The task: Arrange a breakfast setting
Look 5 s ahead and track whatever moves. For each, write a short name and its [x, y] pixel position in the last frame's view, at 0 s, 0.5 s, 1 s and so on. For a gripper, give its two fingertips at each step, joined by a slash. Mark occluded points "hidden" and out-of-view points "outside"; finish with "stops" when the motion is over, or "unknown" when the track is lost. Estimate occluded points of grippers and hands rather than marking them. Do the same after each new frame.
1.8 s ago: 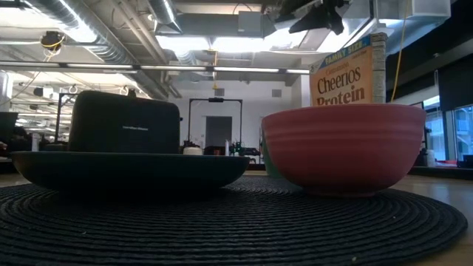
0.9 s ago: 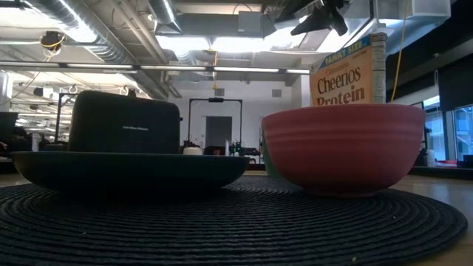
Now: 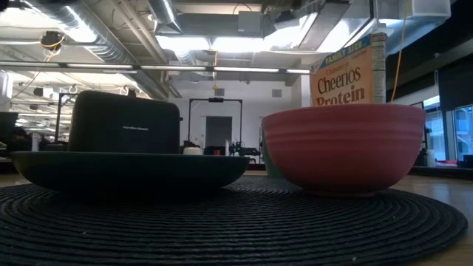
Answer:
red apple: hidden hidden hidden hidden [197, 23] [181, 43] [151, 90] [148, 119] [149, 123] stops
robot's left gripper: outside outside outside outside [177, 7]/outside [147, 45]/[141, 23] [142, 51]/[154, 35] [141, 55]/[155, 37] [141, 53]/[153, 35] [176, 17]/outside [206, 27]/[212, 8]
robot's right gripper: outside outside outside outside outside outside/[172, 0] [140, 19]/[140, 19] [131, 62]/[131, 65] outside/[156, 9] outside/[296, 18] outside

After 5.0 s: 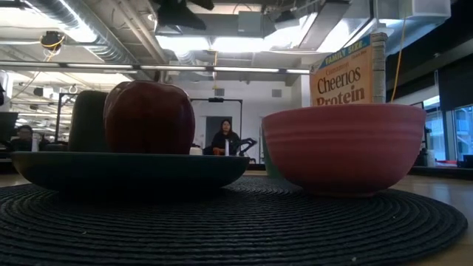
wooden-handled utensil: hidden hidden hidden hidden hidden hidden hidden [285, 8] [255, 3] [245, 4] [235, 7]
robot's left gripper: [206, 27]/[212, 8] [215, 28]/[223, 10] [221, 27]/[229, 9] [219, 28]/[228, 12] [225, 17]/outside [227, 14]/outside outside outside outside [259, 4]/outside [259, 3]/[260, 2]
robot's right gripper: outside outside outside outside outside outside outside outside [296, 2]/[295, 2] outside outside

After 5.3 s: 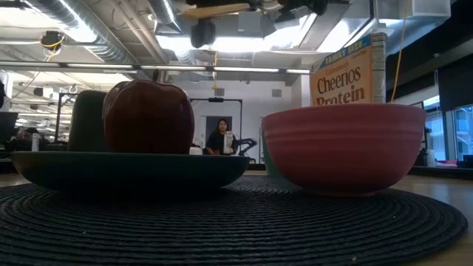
red apple: [149, 123] [149, 123] [149, 123] [158, 123] [200, 120] stops
wooden-handled utensil: [228, 10] [122, 59] [50, 141] [60, 160] [80, 159] [61, 170] [53, 177] [52, 180] [51, 184] stops
dark green plate: [130, 173] [130, 173] [130, 173] [136, 174] [166, 177] stops
pink bowl: [344, 148] [344, 148] [344, 148] [346, 148] [358, 147] stops
round black woven placemat: [225, 220] [225, 220] [225, 220] [228, 221] [239, 223] stops
robot's left gripper: [256, 7]/[256, 6] [146, 67]/[146, 67] [100, 143]/[100, 143] [113, 161]/[113, 161] [128, 160]/[128, 160] [102, 165]/[103, 165] [93, 173]/[102, 165] [122, 76]/[129, 59] [217, 39]/[220, 28] [272, 93]/[279, 83] [274, 132]/[280, 126]
robot's right gripper: [279, 5]/[280, 11] outside/[293, 10] outside/[292, 9] outside/[293, 10] outside/[293, 11] outside/[295, 12] outside/[295, 12] [300, 9]/[307, 22] [314, 22]/[322, 32] [326, 32]/[338, 40] [332, 35]/[344, 42]

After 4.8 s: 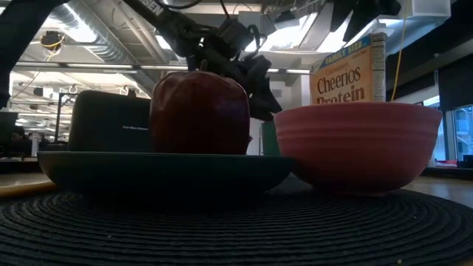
green cup: [281, 149] [276, 146] [269, 146] [246, 140] [237, 140] [235, 144] stops
robot's left gripper: [276, 119]/[282, 112] [272, 135]/[276, 133] [267, 132]/[267, 132] [241, 111]/[241, 111] [243, 126]/[243, 126] [238, 122]/[239, 118] [240, 21]/[241, 9] outside [140, 14]/[140, 14] [123, 30]/[123, 30] [123, 53]/[123, 53]
robot's right gripper: [330, 34]/[342, 42] [332, 35]/[344, 42] [332, 34]/[344, 42] [330, 35]/[342, 42] [330, 35]/[342, 42] [325, 26]/[335, 35] outside outside [360, 9]/[360, 9] [376, 33]/[376, 33] [379, 55]/[379, 55]

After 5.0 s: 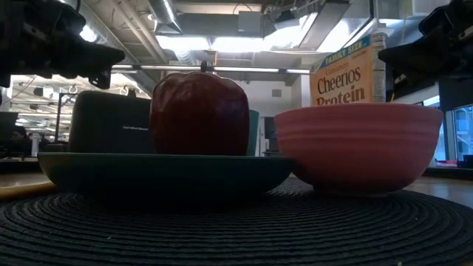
robot's left gripper: [123, 53]/[123, 53] [121, 61]/[121, 61] [112, 54]/[112, 54] [111, 59]/[111, 59] stops

